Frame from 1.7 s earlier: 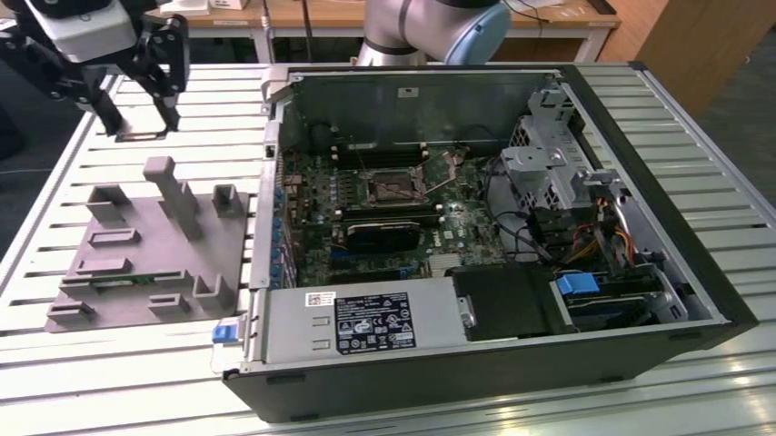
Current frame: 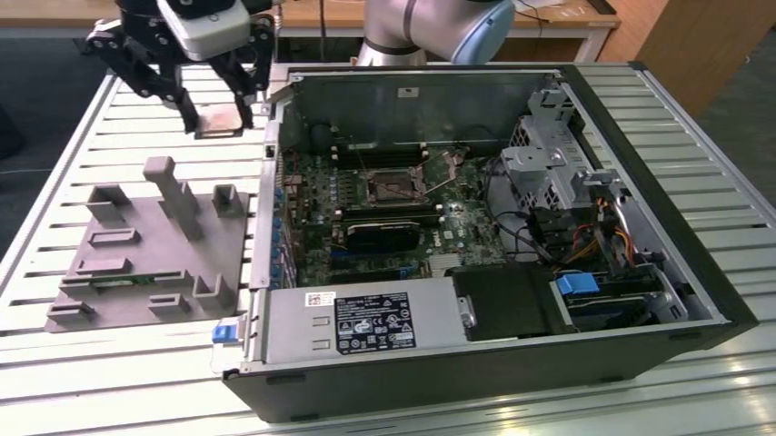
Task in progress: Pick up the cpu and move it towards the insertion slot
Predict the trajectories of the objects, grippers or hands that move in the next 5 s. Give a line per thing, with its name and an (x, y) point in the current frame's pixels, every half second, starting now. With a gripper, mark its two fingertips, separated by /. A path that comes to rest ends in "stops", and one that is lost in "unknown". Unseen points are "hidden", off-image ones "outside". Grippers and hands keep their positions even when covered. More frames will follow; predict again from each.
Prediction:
square silver CPU: (218, 120) (245, 119) (271, 118) (295, 117) (317, 116) (338, 116) (358, 115) (373, 115) (387, 115) (395, 115) (401, 113)
gripper: (250, 122)/(203, 125) (273, 121)/(227, 124) (296, 120)/(251, 123) (319, 120)/(274, 123) (342, 119)/(297, 122) (362, 119)/(318, 121) (381, 118)/(338, 121) (399, 118)/(356, 120) (411, 118)/(368, 120) (418, 117)/(376, 120) (423, 116)/(381, 119)

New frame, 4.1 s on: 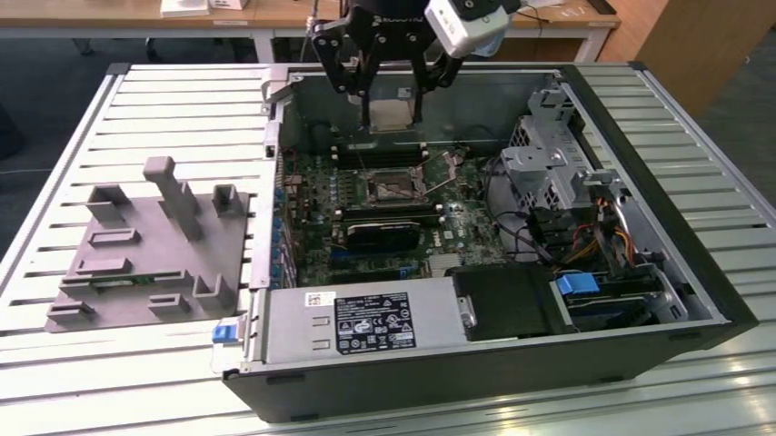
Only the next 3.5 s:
square silver CPU: (390, 115) (396, 115) (402, 113) (405, 110) (407, 108) (408, 106) (408, 103) (408, 99)
gripper: (412, 118)/(370, 120) (419, 117)/(377, 120) (423, 116)/(382, 118) (427, 113)/(386, 116) (428, 111)/(388, 113) (428, 108)/(389, 110) (429, 105)/(390, 107) (429, 102)/(391, 104)

